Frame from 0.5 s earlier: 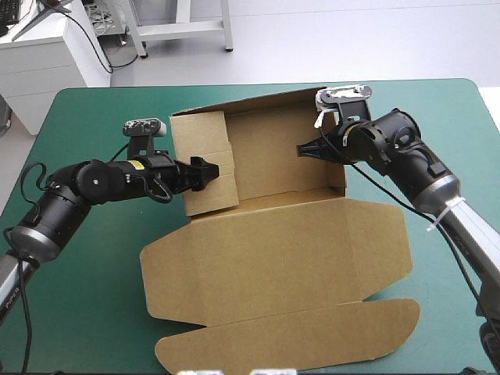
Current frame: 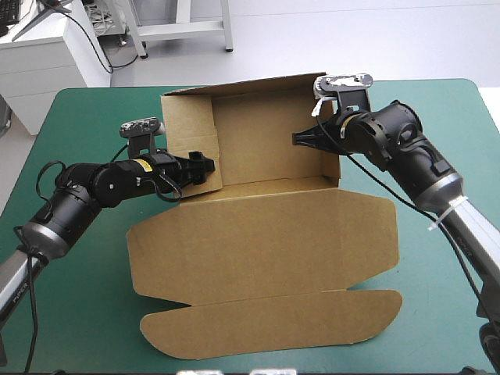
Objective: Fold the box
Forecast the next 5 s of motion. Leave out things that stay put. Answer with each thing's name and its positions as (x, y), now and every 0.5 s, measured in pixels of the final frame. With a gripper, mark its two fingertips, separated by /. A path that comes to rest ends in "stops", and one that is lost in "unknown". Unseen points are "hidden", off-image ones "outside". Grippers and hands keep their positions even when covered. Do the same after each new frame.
brown cardboard box: (262, 221) (263, 222) (264, 224) (262, 228) (266, 244) (268, 254) stops
left gripper: (198, 160)/(209, 164) (194, 156)/(203, 159) (189, 152)/(197, 154) (184, 154)/(190, 156) (198, 169)/(203, 170) (204, 182)/(210, 182) (201, 172)/(220, 174) (192, 138)/(224, 139) (165, 122)/(191, 120) (129, 172)/(143, 190) (114, 243)/(119, 289)
right gripper: (323, 140)/(329, 140) (324, 141)/(330, 141) (325, 143)/(332, 143) (328, 150)/(334, 150) (333, 171)/(339, 171) (332, 182)/(338, 182) (322, 180)/(346, 179) (316, 160)/(357, 159) (324, 126)/(347, 139) (328, 133)/(346, 149) (320, 175)/(361, 176)

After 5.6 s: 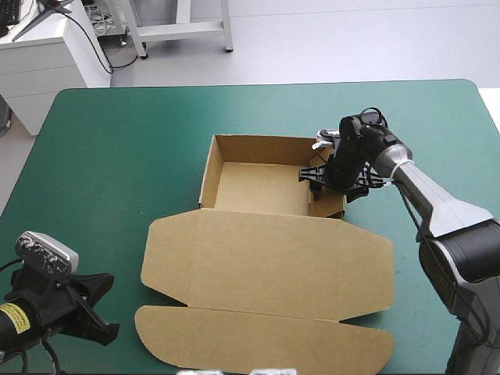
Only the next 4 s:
brown cardboard box: (268, 257) (275, 260) (341, 226) (410, 210) (434, 214) (437, 215) stops
left gripper: (114, 277)/(119, 327) (114, 277)/(119, 327) (114, 277)/(119, 327) (114, 277)/(119, 327) (114, 277)/(119, 327) (114, 277)/(119, 327) (111, 280)/(116, 331) (97, 294)/(101, 360) (101, 304)/(109, 373)
right gripper: (316, 198)/(350, 201) (337, 195)/(342, 195) (399, 157)/(405, 157) (482, 158)/(485, 160) (491, 165)/(498, 169) (469, 156)/(497, 164) (430, 173)/(429, 189) (414, 230)/(393, 265) (418, 256)/(396, 306)

